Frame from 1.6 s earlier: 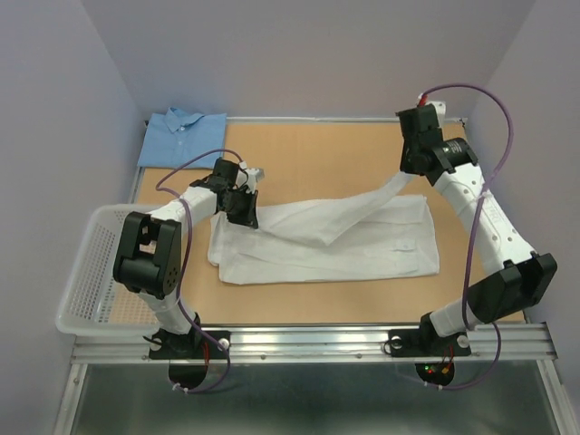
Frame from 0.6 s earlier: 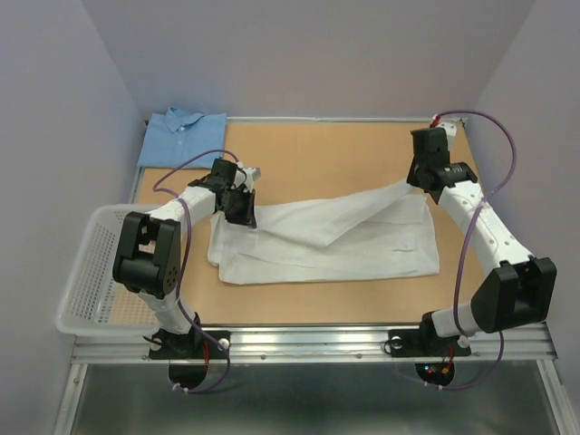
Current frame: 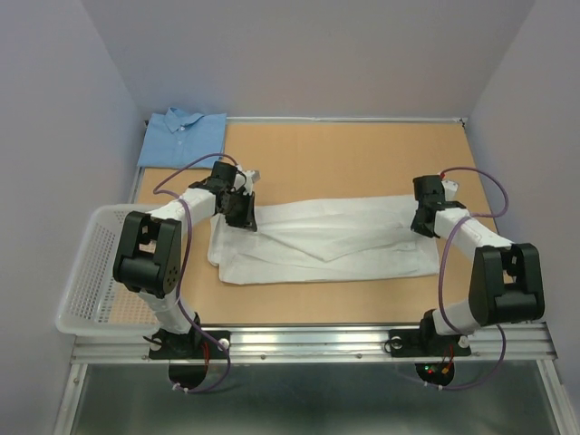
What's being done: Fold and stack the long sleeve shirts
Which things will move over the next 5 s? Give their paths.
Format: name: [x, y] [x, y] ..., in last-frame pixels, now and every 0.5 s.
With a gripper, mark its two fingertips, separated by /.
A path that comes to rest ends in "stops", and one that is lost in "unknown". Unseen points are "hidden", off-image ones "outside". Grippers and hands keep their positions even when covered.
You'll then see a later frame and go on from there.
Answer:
robot's left gripper: [256, 229]/[256, 229] [247, 222]/[259, 223] [261, 216]/[273, 217] [255, 222]/[267, 222] [249, 225]/[261, 224] [244, 226]/[257, 225] [242, 230]/[254, 229] stops
robot's right gripper: [428, 231]/[428, 231] [420, 214]/[432, 219] [405, 204]/[412, 206] [404, 207]/[414, 210] [407, 208]/[410, 209] [412, 203]/[412, 203] [415, 196]/[415, 196] [413, 211]/[415, 211] [415, 210]/[416, 210] [416, 211]/[416, 211] [420, 194]/[420, 194]

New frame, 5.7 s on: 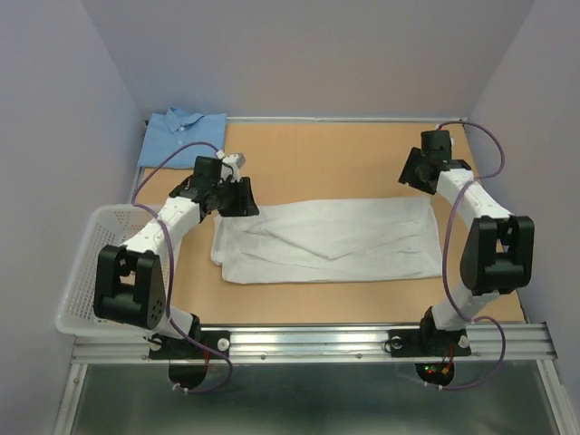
robot's left gripper: [247, 213]/[259, 213] [254, 219]/[266, 220] [248, 225]/[260, 226] [250, 225]/[261, 226] [253, 228]/[262, 228] [258, 226]/[258, 226] [251, 224]/[251, 224] [247, 208]/[270, 209] [280, 218]/[299, 219] [273, 239]/[292, 240] [258, 219]/[280, 218]
robot's right gripper: [404, 182]/[420, 188] [327, 231]/[339, 232] [314, 250]/[325, 243] [318, 255]/[325, 247] [324, 253]/[331, 245] [331, 248]/[331, 248] [332, 247]/[334, 245] [335, 242]/[347, 233] [348, 202]/[358, 205] [386, 210]/[392, 216] [333, 207]/[339, 210]

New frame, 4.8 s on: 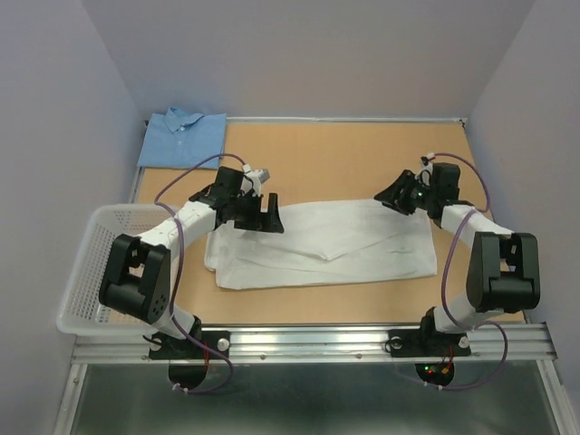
white long sleeve shirt: [323, 243] [323, 243] [324, 241] [325, 234] stops
robot's left gripper: [261, 228]/[283, 230] [252, 232]/[273, 226] [250, 231]/[269, 222] [261, 184]/[282, 179] [253, 179]/[280, 176] [243, 216]/[270, 213] [230, 187]/[254, 176] [235, 193]/[257, 182] stops
robot's right gripper: [374, 197]/[381, 202] [309, 236]/[314, 238] [315, 261]/[320, 264] [331, 231]/[340, 230] [366, 220]/[380, 218] [365, 238]/[377, 235] [327, 215]/[337, 209] [293, 235]/[301, 226] [298, 230]/[301, 225] [292, 223]/[297, 217] [289, 226]/[294, 221]

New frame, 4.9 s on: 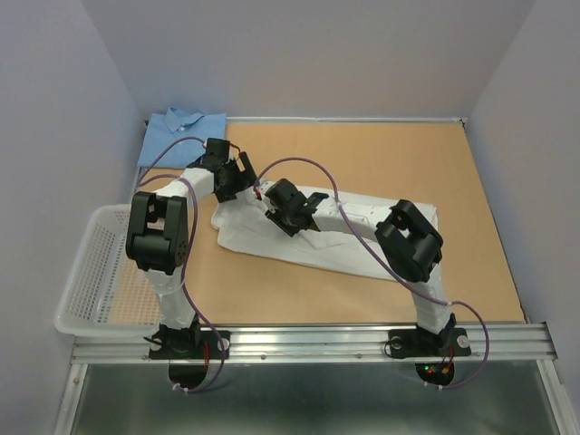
robot's left gripper: [236, 196]/[258, 185] [235, 197]/[256, 185] [235, 198]/[256, 186] [238, 175]/[260, 164] [255, 172]/[275, 163] [243, 184]/[263, 173] [241, 179]/[263, 170] [247, 183]/[269, 175] [238, 190]/[262, 182] [264, 197]/[291, 197] [274, 197]/[299, 198]
robot's right gripper: [289, 226]/[294, 220] [292, 222]/[292, 222] [293, 228]/[297, 223] [291, 220]/[298, 212] [304, 222]/[310, 220] [314, 236]/[319, 235] [322, 236]/[327, 235] [324, 236]/[329, 235] [342, 226]/[350, 224] [372, 229]/[389, 226] [356, 252]/[373, 248]

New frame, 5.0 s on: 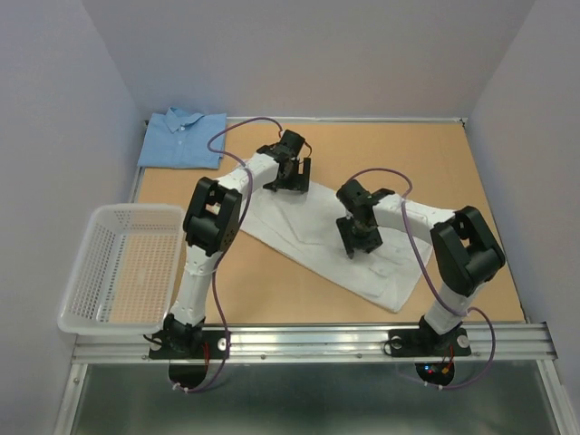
white long sleeve shirt: [333, 231] [317, 231] [317, 231] [317, 231] [311, 229] [304, 227] [303, 224] [299, 214] [295, 207] stops
robot's left gripper: [277, 190]/[302, 192] [283, 164]/[308, 167] [245, 166]/[272, 160] [255, 179]/[279, 174] [271, 162]/[294, 160] [260, 157]/[285, 154] [240, 209]/[262, 205] [242, 222]/[264, 217] [244, 243]/[264, 235] [251, 268]/[271, 258] [259, 270]/[275, 261]
robot's right gripper: [349, 257]/[365, 253] [328, 247]/[342, 242] [338, 191]/[346, 190] [347, 218]/[355, 216] [324, 254]/[331, 252] [320, 218]/[332, 214] [305, 202]/[320, 196] [298, 186]/[312, 182] [314, 176]/[342, 173] [344, 246]/[368, 253] [338, 258]/[356, 268]

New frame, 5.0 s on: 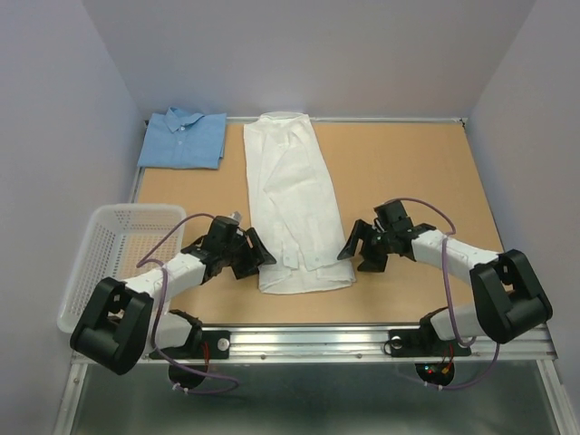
white long sleeve shirt: [295, 207] [295, 207] [295, 207] [304, 216] [303, 208] [297, 185] [297, 183] [294, 176] stops
robot's left gripper: [259, 270]/[275, 261] [265, 268]/[275, 262] [269, 268]/[270, 268] [273, 274]/[273, 274] [276, 253]/[276, 253] [266, 216]/[266, 216] [268, 218]/[268, 218] [263, 200]/[263, 200] [261, 195]/[261, 195] [251, 187]/[266, 177] [233, 173]/[250, 165]
robot's right gripper: [338, 258]/[356, 268] [334, 255]/[345, 262] [339, 258]/[339, 259] [350, 272]/[350, 272] [348, 249]/[348, 249] [339, 210]/[339, 210] [338, 205]/[338, 205] [330, 192]/[330, 192] [329, 189]/[329, 189] [325, 173]/[338, 180] [340, 172]/[355, 176]

